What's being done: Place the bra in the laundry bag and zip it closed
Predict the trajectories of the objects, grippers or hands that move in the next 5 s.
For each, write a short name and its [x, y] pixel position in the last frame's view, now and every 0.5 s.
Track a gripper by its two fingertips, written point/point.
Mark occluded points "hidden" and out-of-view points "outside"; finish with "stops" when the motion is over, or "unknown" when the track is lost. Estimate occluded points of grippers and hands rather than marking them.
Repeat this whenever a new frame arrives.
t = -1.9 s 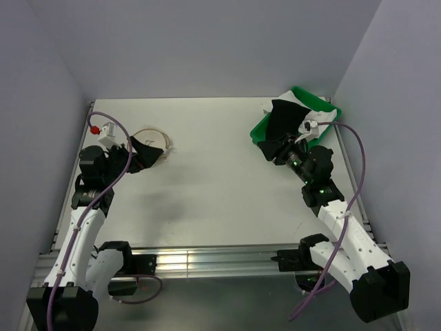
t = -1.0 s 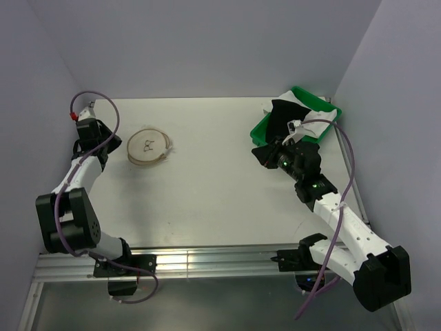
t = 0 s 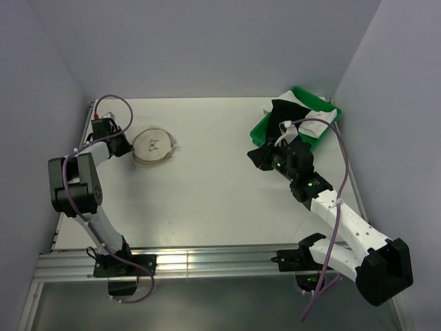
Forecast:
white mesh laundry bag: [153, 146] [165, 144] [197, 169] [200, 172] [201, 173] [205, 174] stops
robot's left gripper: [133, 148]/[133, 148] [167, 128]/[167, 128] [220, 170]/[235, 173] [161, 154]/[172, 150] [158, 168]/[167, 165] [166, 172]/[166, 172] [161, 165]/[161, 165] [174, 162]/[183, 160] [190, 173]/[197, 173] stops
robot's right gripper: [248, 153]/[250, 153] [246, 152]/[248, 152] [262, 144]/[264, 144] [242, 157]/[250, 158] [239, 168]/[246, 169] [238, 168]/[249, 169] [238, 178]/[248, 179] [275, 129]/[283, 133] [309, 120]/[317, 127] [308, 126]/[320, 134] [309, 130]/[313, 132]

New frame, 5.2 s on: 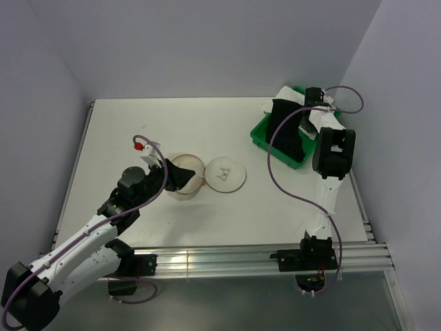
white bra: [300, 111] [300, 111] [304, 117] [307, 139] [287, 167] [269, 193] [263, 199] [263, 194] [261, 197] [260, 200] [263, 202]
black bra: [286, 128] [286, 131] [285, 139] [284, 143] stops
robot's left gripper: [188, 171]/[194, 171] [188, 172]/[194, 173] [192, 173]/[198, 174] [200, 175]/[207, 175] [209, 169]/[217, 170] [213, 166]/[223, 167] [226, 182]/[241, 188] [247, 184]/[258, 192] [245, 184]/[259, 191] [229, 179]/[246, 186] [241, 169]/[259, 177]
robot's right gripper: [309, 132]/[309, 132] [323, 106]/[323, 106] [329, 97]/[329, 97] [330, 91]/[330, 91] [310, 142]/[310, 142] [281, 138]/[281, 138] [273, 151]/[273, 151] [275, 146]/[275, 146] [281, 153]/[281, 153] [268, 161]/[287, 168] [276, 180]/[285, 184]

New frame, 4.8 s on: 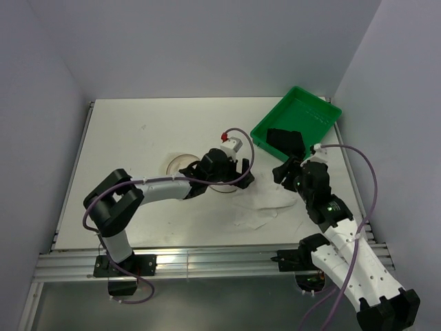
white bra: [263, 202] [263, 202] [248, 191] [235, 168] [236, 176] [236, 186] [230, 182] [226, 163] [236, 152] stops
robot's left gripper: [236, 171]/[253, 178] [249, 181]/[251, 181] [250, 171]/[250, 171] [228, 148]/[228, 148] [224, 151]/[224, 151] [221, 164]/[221, 164] [222, 161]/[221, 166] [176, 140]/[193, 139] [160, 170]/[174, 164] [167, 171]/[173, 170] [164, 171]/[172, 168]
robot's right gripper: [274, 170]/[286, 174] [278, 175]/[288, 180] [269, 179]/[287, 186] [254, 181]/[266, 174] [249, 177]/[258, 159] [248, 195]/[246, 171] [237, 178]/[237, 178] [233, 155]/[233, 155] [244, 146]/[244, 146] stops

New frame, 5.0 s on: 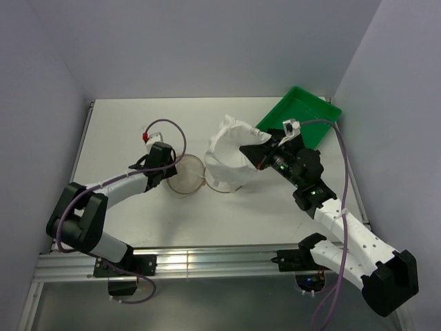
white mesh laundry bag: [205, 175] [205, 174] [208, 173] [205, 174] [201, 179] [202, 159] [215, 139] [216, 141] [222, 165] [215, 183] [221, 182]
white bra: [234, 152] [231, 148] [213, 150] [208, 168] [203, 180] [197, 161] [212, 142] [215, 140] [220, 166] [211, 183] [211, 179]
robot's left gripper: [165, 171]/[173, 168] [178, 162]/[178, 162] [189, 153]/[189, 153] [189, 151]/[189, 151] [195, 154]/[195, 154] [198, 160]/[198, 160] [198, 165]/[198, 165] [219, 176]/[219, 176] [207, 186]/[207, 186] [192, 184]/[192, 184] [181, 181]/[181, 181]
robot's right gripper: [241, 147]/[241, 147] [238, 143]/[238, 143] [218, 146]/[218, 146] [209, 168]/[209, 168] [199, 179]/[199, 179] [195, 157]/[195, 157] [210, 147]/[210, 147] [218, 139]/[218, 139] [232, 162]/[232, 162] [214, 171]/[233, 172] [228, 164]/[243, 164]

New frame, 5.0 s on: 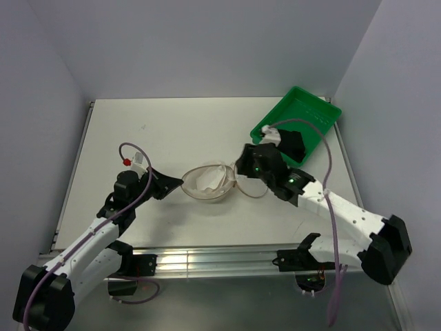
white mesh laundry bag: [222, 181] [223, 181] [223, 176] [216, 160] [178, 160] [165, 160] [167, 165] stops
white bra: [211, 179] [211, 179] [212, 177] [209, 169] [175, 169] [156, 167] stops
black bra: [285, 143] [285, 143] [285, 143] [285, 143] [285, 143] [285, 143] [285, 143] [285, 143] [285, 142] [281, 143] [268, 155]
robot's left gripper: [181, 181]/[181, 181] [181, 182]/[181, 182] [182, 176]/[182, 176] [176, 154]/[176, 154] [149, 145]/[149, 145] [128, 161]/[140, 148] [149, 148]/[165, 148] [163, 158]/[178, 163] [162, 158]/[178, 163] [164, 159]/[179, 164] [174, 164]/[187, 167]
robot's right gripper: [236, 163]/[248, 164] [259, 187]/[270, 191] [265, 181]/[265, 181] [264, 136]/[264, 136] [211, 133]/[211, 133] [198, 135]/[207, 135] [273, 119]/[288, 124] [272, 138]/[291, 140] [279, 136]/[279, 136] [298, 110]/[298, 110] [237, 171]/[248, 167]

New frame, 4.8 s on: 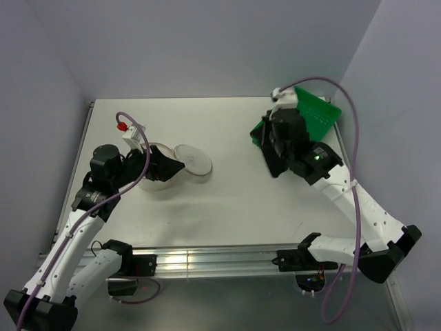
black bra: [275, 148] [253, 169] [240, 182] [238, 181] [236, 167] [235, 160] [231, 159] [228, 158] [226, 157] [213, 165] [208, 172]
robot's left gripper: [170, 160]/[184, 164] [186, 171]/[200, 171] [208, 179]/[222, 180] [207, 184]/[221, 186] [201, 178]/[217, 182] [206, 174]/[219, 184] [216, 173]/[226, 186] [223, 170]/[225, 174] [215, 158]/[215, 158] [202, 136]/[202, 136] [205, 146]/[205, 146]
robot's right gripper: [265, 129]/[265, 129] [242, 185]/[252, 182] [268, 168]/[282, 175] [262, 158]/[262, 158] [244, 138]/[244, 138] [249, 129]/[249, 129] [247, 126]/[247, 126] [242, 125]/[242, 125] [244, 144]/[244, 144] [257, 171]/[263, 160] [241, 155]/[252, 142]

